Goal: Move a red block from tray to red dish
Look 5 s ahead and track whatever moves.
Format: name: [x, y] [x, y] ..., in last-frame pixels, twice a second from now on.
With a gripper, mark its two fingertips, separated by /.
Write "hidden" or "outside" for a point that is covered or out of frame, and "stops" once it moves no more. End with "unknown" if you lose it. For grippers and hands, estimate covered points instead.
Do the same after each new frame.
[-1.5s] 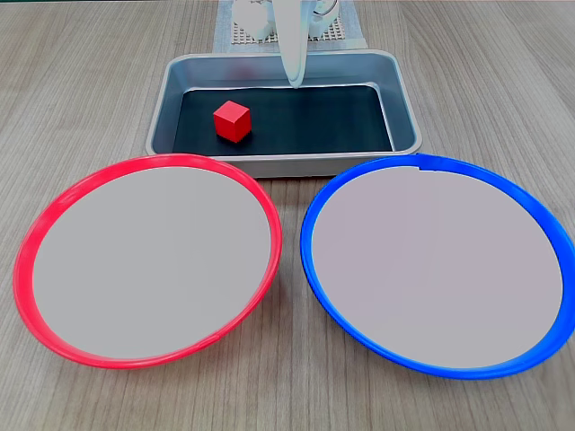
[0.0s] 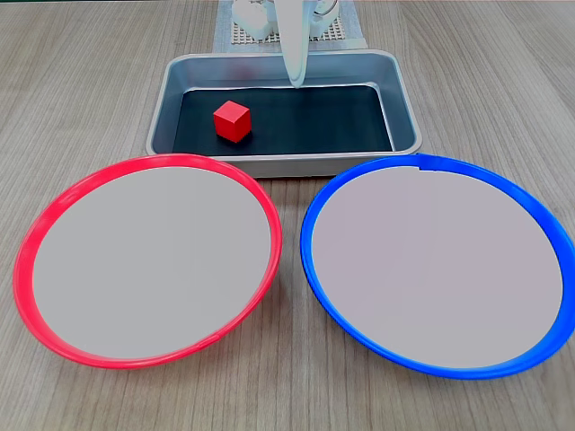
red block: [232, 121] [232, 121] [232, 121] [217, 101] [199, 75] [181, 50] [182, 117] [189, 207] [188, 249] [183, 259] [180, 265]
white robot gripper: [296, 82]/[297, 87] [260, 73]/[268, 75] [225, 65]/[238, 63] [201, 60]/[224, 62] [179, 57]/[213, 62] [157, 54]/[203, 63] [163, 130]/[206, 126] [175, 224]/[213, 204] outside outside outside

